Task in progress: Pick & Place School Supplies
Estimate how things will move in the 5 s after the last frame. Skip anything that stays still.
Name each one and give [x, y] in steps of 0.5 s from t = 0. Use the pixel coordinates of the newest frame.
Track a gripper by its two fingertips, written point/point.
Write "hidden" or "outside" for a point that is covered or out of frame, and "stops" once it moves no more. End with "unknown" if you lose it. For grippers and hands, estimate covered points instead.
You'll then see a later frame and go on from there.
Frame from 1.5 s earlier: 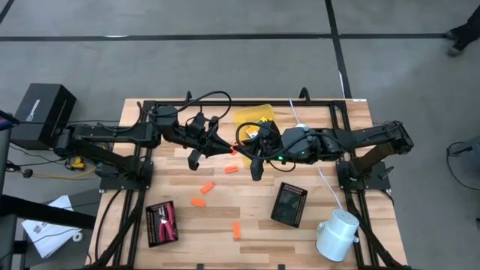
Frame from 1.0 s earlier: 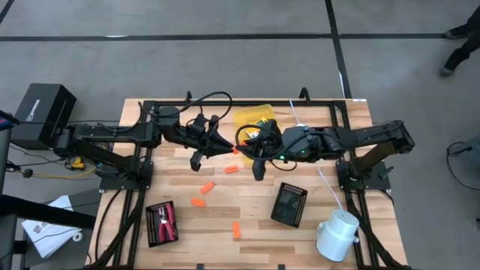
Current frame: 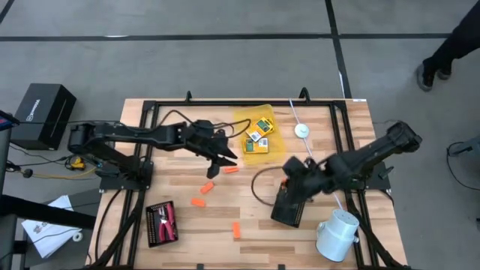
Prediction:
small orange stapler: [284, 183] [285, 193] [286, 203] hidden hidden hidden [287, 209] stops
robot's left gripper: [237, 159]/[237, 165] [241, 163]/[240, 168] [241, 163]/[240, 168] [241, 163]/[240, 168] [241, 163]/[240, 168] [241, 163]/[240, 169] [233, 181]/[233, 185] [220, 181]/[220, 182] [210, 185]/[210, 185] [204, 185]/[204, 185] [207, 183]/[207, 183]
robot's right gripper: [283, 184]/[283, 183] [283, 201]/[284, 201] [284, 206]/[285, 205] [283, 207]/[284, 206] [282, 208]/[285, 205] [268, 211]/[272, 208] [254, 200]/[255, 200] stops

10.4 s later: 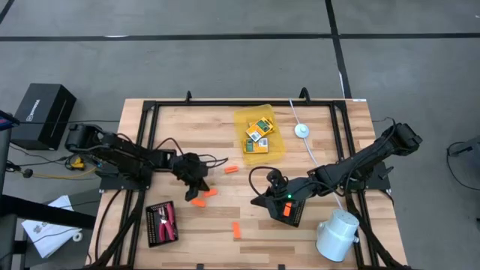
robot's left gripper: [209, 191]/[209, 191] [207, 191]/[207, 191] [207, 192]/[207, 192] [206, 190]/[206, 190] [206, 187]/[206, 187] [209, 176]/[209, 176] [209, 179]/[209, 182] [201, 181]/[203, 187] [202, 180]/[204, 187] [202, 183]/[205, 191] [203, 182]/[206, 192]
robot's right gripper: [251, 202]/[251, 202] [251, 202]/[251, 202] [251, 202]/[251, 202] [251, 202]/[251, 202] [251, 202]/[251, 202] [251, 204]/[251, 204] [251, 204]/[251, 204] [245, 193]/[245, 193] [242, 185]/[242, 183] stops

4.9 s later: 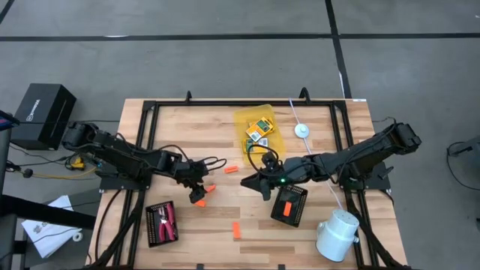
small orange stapler: [209, 190] [209, 190] [210, 190] [210, 190] [209, 188] [210, 188] [212, 181] [216, 158] [219, 139] [223, 139] [227, 140]
robot's left gripper: [203, 182]/[206, 192] [200, 183]/[204, 193] [199, 183]/[204, 192] [202, 188]/[207, 197] [205, 187]/[209, 196] [205, 187]/[208, 193] [208, 188]/[209, 189] [216, 155]/[216, 156] [219, 146]/[219, 147] [225, 145]/[225, 146] [227, 145]/[227, 146]
robot's right gripper: [241, 183]/[242, 181] [240, 181]/[241, 178] [240, 180]/[240, 178] [239, 178]/[240, 175] [239, 179]/[240, 176] [240, 181]/[240, 179] [239, 179]/[239, 176] [236, 163]/[236, 160] [230, 137]/[231, 134] [226, 141]/[227, 138] [226, 140]/[227, 138]

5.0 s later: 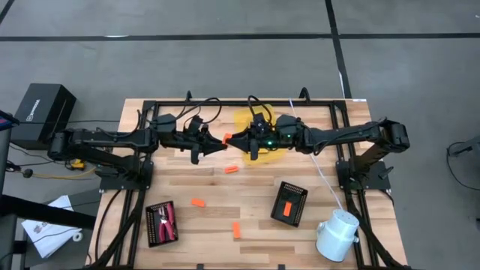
small orange stapler: [227, 140] [227, 140] [227, 140] [228, 137] [243, 138] [275, 169] [284, 196] stops
robot's left gripper: [227, 145]/[227, 146] [227, 145]/[227, 146] [229, 147]/[229, 148] [229, 146]/[228, 150] [228, 145]/[226, 150] [226, 139]/[225, 144] [226, 137]/[225, 142] [226, 139]/[225, 143] [226, 139]/[225, 144] [226, 140]/[225, 145] [212, 169]/[211, 172]
robot's right gripper: [226, 140]/[227, 138] [226, 139]/[227, 138] [227, 137]/[227, 136] [227, 134]/[227, 134] [242, 130]/[242, 130] [276, 171]/[276, 171] [286, 196]/[287, 196] [285, 193]/[285, 193] [285, 196]/[286, 195] [282, 197]/[288, 195] [276, 195]/[281, 193]

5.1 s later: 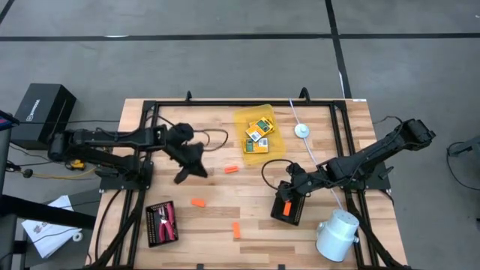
robot's left gripper: [207, 176]/[207, 177] [198, 195]/[198, 195] [194, 200]/[194, 201] [198, 200]/[198, 200] [201, 192]/[201, 192] [205, 191]/[205, 192] [204, 188]/[202, 196] [201, 196]/[198, 205] [202, 193]/[200, 202] [201, 193]/[200, 203] [202, 197]/[201, 201]
robot's right gripper: [276, 195]/[280, 193] [274, 193]/[278, 192] [273, 192]/[276, 191] [271, 186]/[274, 186] stops

